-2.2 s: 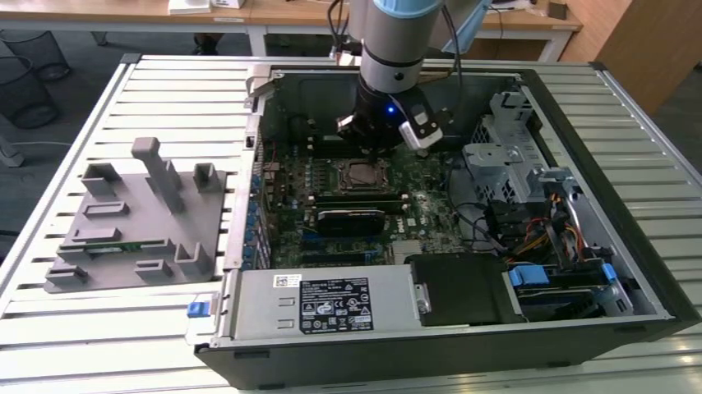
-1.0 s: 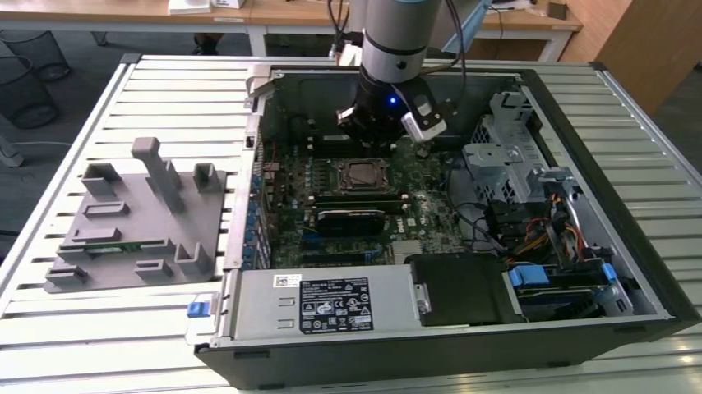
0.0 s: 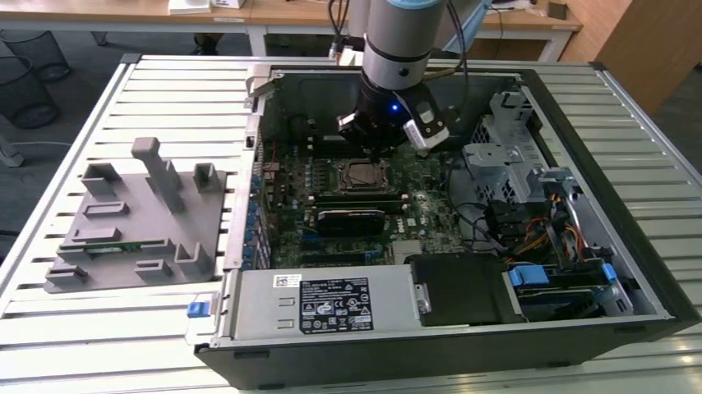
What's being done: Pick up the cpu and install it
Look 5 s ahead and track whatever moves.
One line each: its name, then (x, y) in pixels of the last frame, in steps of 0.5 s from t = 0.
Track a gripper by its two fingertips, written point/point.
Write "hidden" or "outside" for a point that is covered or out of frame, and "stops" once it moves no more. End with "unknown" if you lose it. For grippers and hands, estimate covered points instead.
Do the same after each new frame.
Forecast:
gripper: (372, 165)/(372, 165) (372, 164)/(372, 164) (373, 161)/(372, 161) (373, 163)/(373, 163) (374, 169)/(374, 169) (373, 171)/(373, 171) (371, 172)/(370, 172) (369, 177)/(368, 177) (360, 181)/(360, 181) (355, 183)/(355, 183) (353, 186)/(353, 186)

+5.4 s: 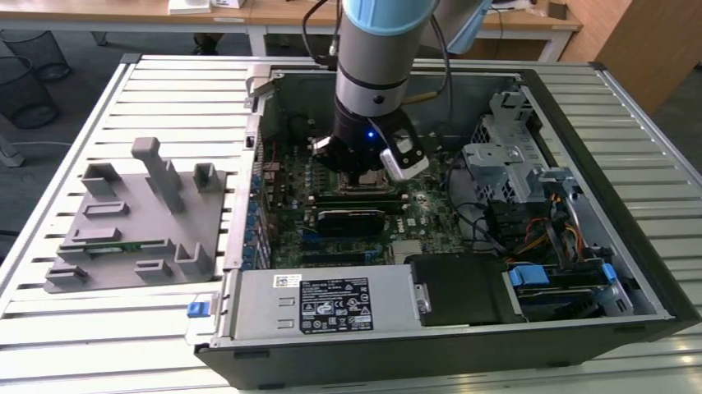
gripper: (352, 188)/(351, 188) (349, 190)/(349, 190) (349, 191)/(349, 191) (349, 193)/(349, 193) (348, 193)/(348, 193) (345, 196)/(344, 196) (343, 197)/(343, 197) stops

